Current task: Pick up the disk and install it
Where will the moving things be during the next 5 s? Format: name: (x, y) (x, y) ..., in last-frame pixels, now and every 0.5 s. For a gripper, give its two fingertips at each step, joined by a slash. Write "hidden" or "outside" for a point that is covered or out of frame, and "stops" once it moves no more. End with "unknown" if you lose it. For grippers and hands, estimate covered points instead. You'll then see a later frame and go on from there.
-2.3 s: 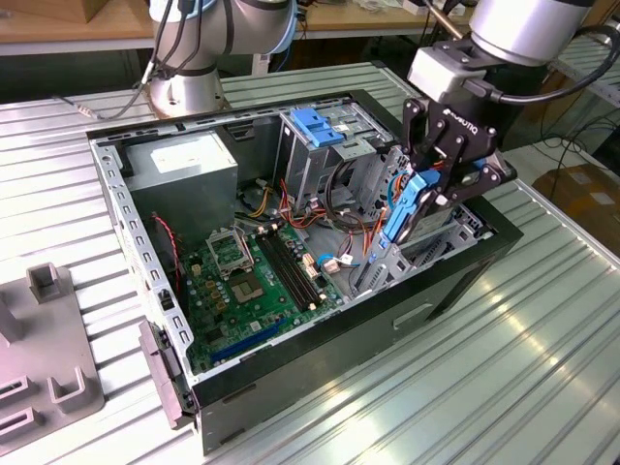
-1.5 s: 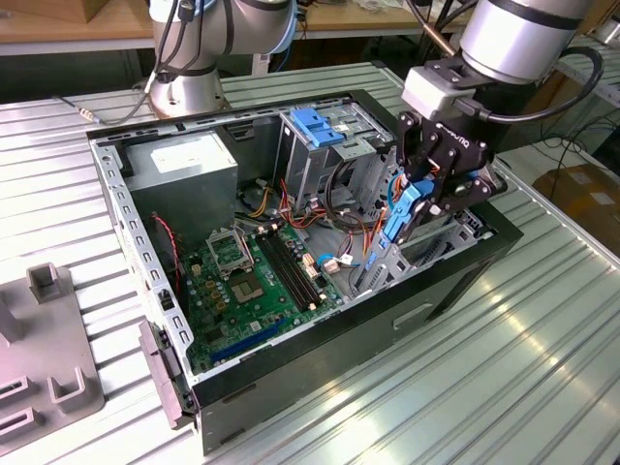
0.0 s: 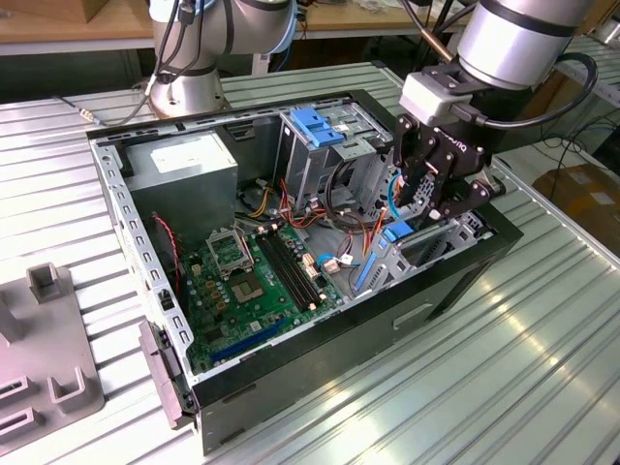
gripper: (407, 203)/(426, 222) (410, 206)/(422, 219) (416, 212)/(416, 213) (416, 213)/(416, 213) (416, 213)/(416, 213) (416, 213)/(416, 213) (418, 212)/(418, 212) (420, 211)/(420, 211) stops

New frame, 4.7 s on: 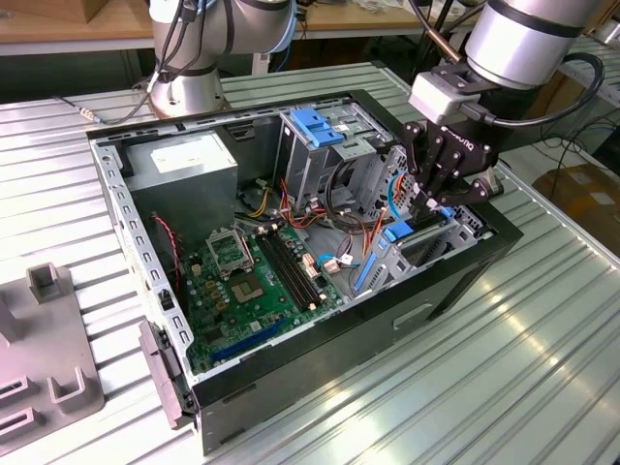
gripper: (422, 210)/(422, 210) (423, 209)/(424, 209) (428, 201)/(428, 201) (429, 201)/(429, 201) (434, 199)/(434, 199) (437, 197)/(438, 197) (439, 195)/(440, 195) (441, 192)/(441, 192) stops

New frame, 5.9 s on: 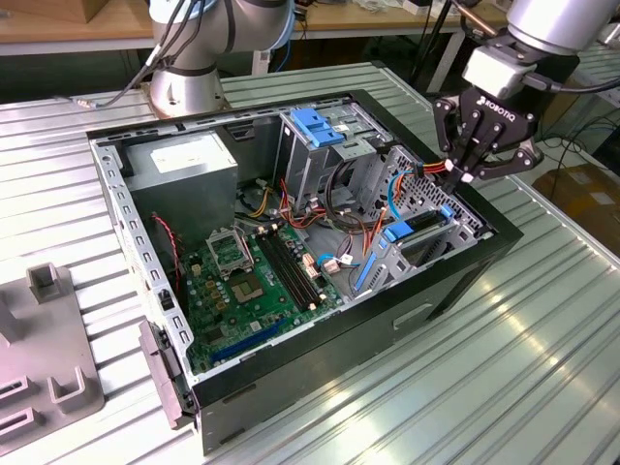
gripper: (453, 186)/(453, 186) (459, 181)/(460, 181) (464, 177)/(464, 177) (465, 176)/(465, 176) (466, 175)/(466, 175) (466, 174)/(466, 174) (465, 173)/(465, 173) (465, 173)/(466, 173) (466, 173)/(466, 173) (467, 172)/(467, 172) (468, 168)/(468, 168)

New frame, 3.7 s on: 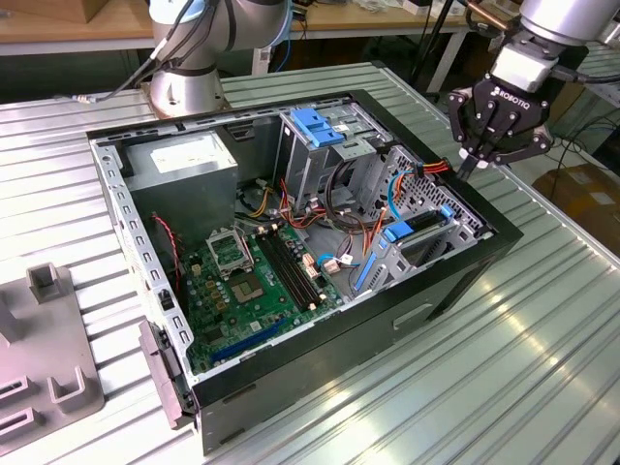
gripper: (466, 173)/(466, 173) (466, 173)/(466, 173) (467, 170)/(467, 170) (467, 167)/(467, 167) (465, 164)/(465, 164) (463, 162)/(468, 164) (461, 161)/(471, 165) (456, 159)/(477, 166) (454, 159)/(479, 165) (454, 160)/(479, 165) (447, 157)/(472, 161)

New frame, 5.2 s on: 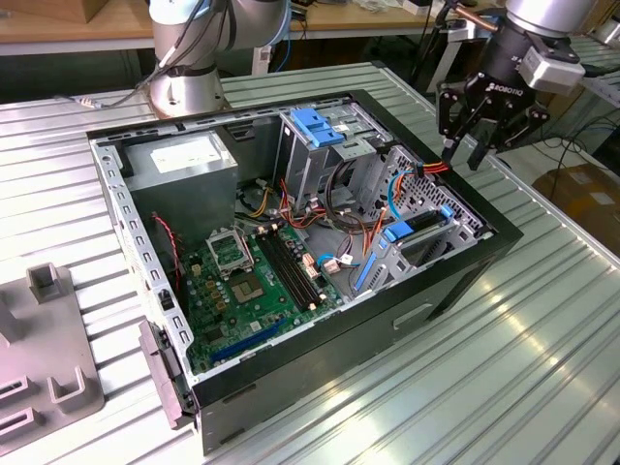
gripper: (446, 157)/(470, 161) (443, 158)/(467, 161) (440, 157)/(463, 159) (438, 158)/(461, 160) (443, 160)/(456, 161) (442, 161)/(455, 162) (443, 162)/(453, 163) (448, 159)/(452, 159) (447, 159)/(451, 160) (442, 161)/(447, 161) (442, 161)/(447, 162)

